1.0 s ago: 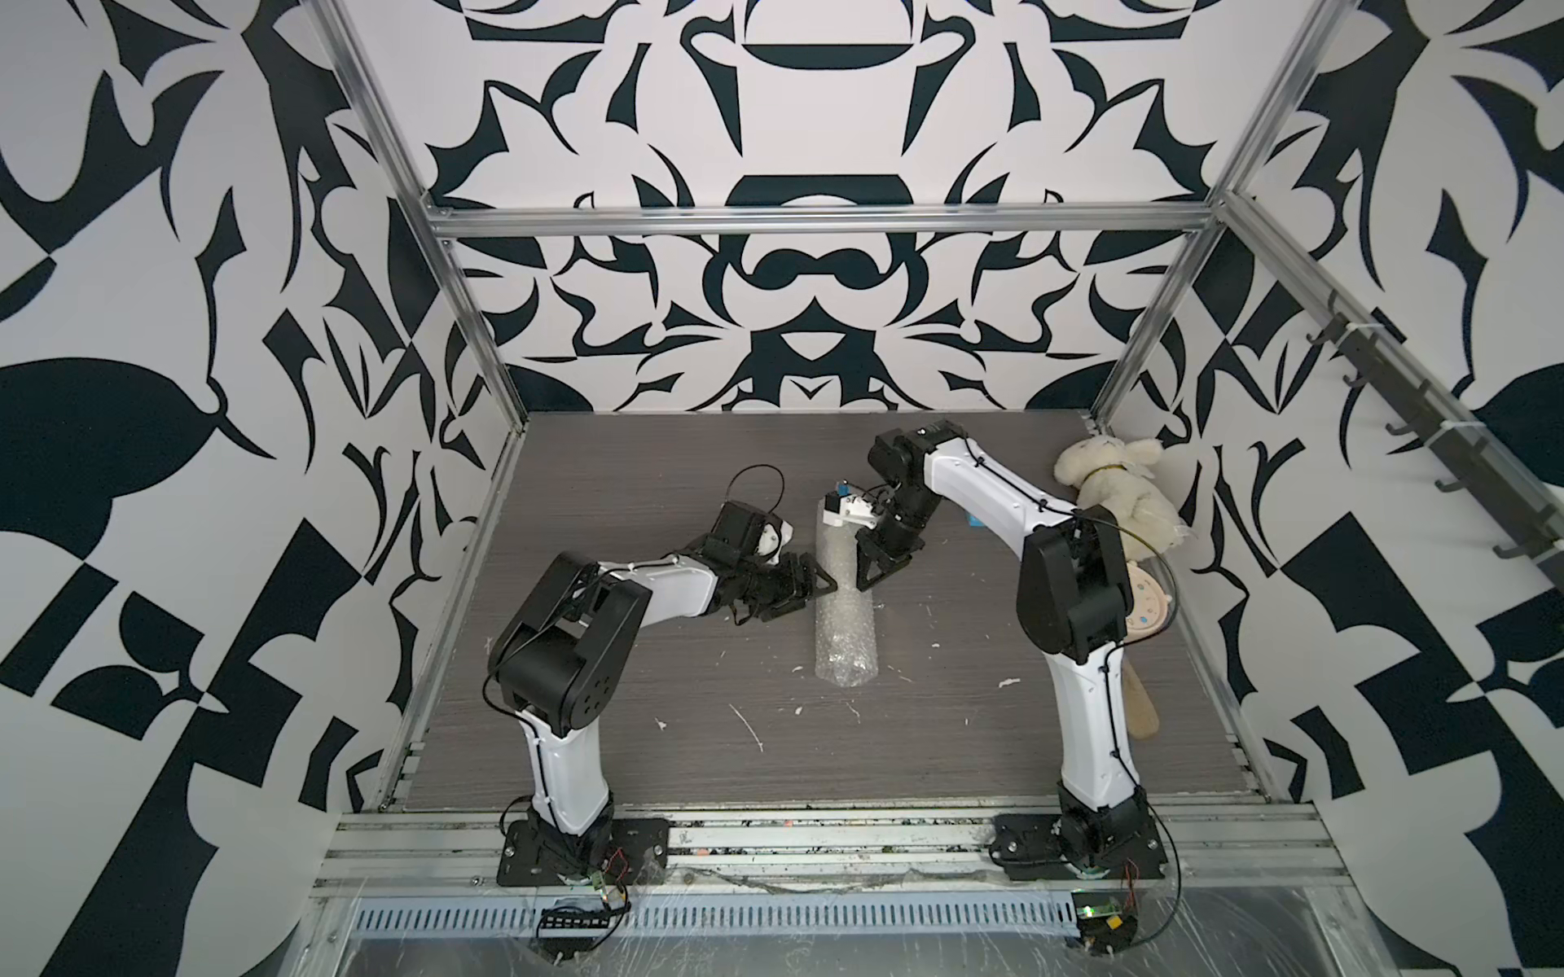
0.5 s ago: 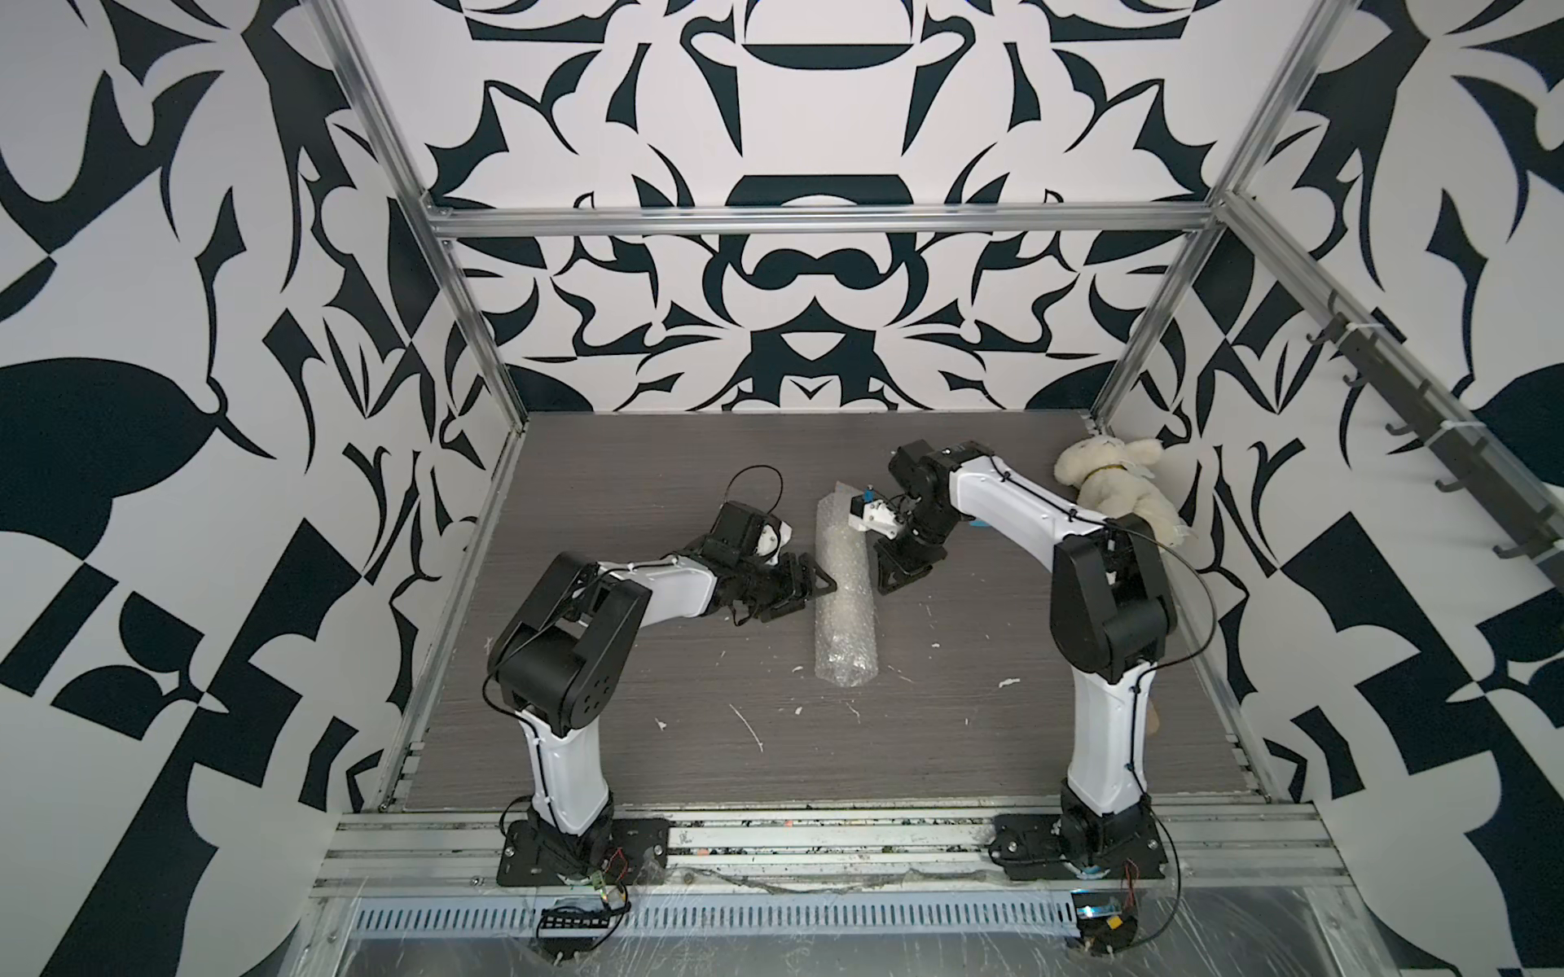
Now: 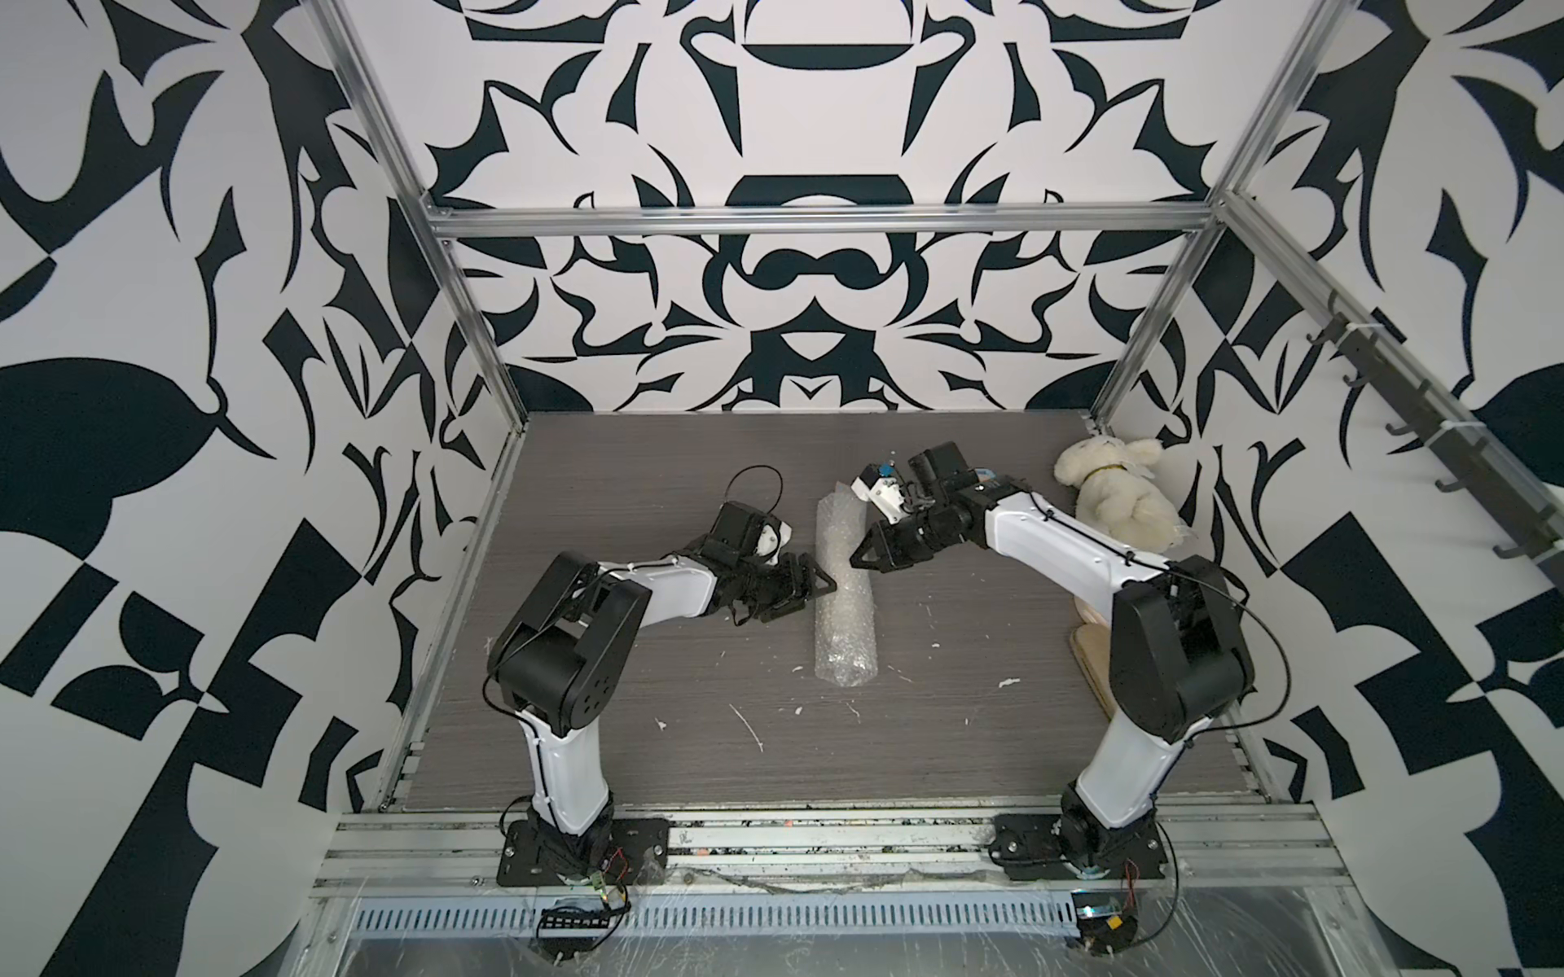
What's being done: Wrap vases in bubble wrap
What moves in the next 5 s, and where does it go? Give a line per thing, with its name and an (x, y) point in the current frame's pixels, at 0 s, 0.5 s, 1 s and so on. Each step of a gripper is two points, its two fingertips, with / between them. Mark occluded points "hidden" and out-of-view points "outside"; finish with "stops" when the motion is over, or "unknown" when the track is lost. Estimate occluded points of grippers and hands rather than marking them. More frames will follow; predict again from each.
robot's left gripper: (805, 605)/(836, 588) (805, 605)/(836, 589) (806, 605)/(837, 589) (806, 606)/(836, 589) (806, 606)/(837, 589) (805, 607)/(836, 590) (785, 606)/(816, 587) (752, 603)/(786, 584) (619, 585)/(675, 558) (550, 591)/(613, 570) (553, 565)/(613, 549)
robot's right gripper: (853, 562)/(855, 561) (839, 579)/(839, 579) (859, 585)/(860, 585) (849, 588)/(850, 588) (861, 596)/(861, 596) (873, 617)/(873, 617) (875, 624)/(875, 624) (897, 606)/(898, 606) (963, 566)/(1008, 563) (997, 579)/(1053, 582) (988, 560)/(1049, 561)

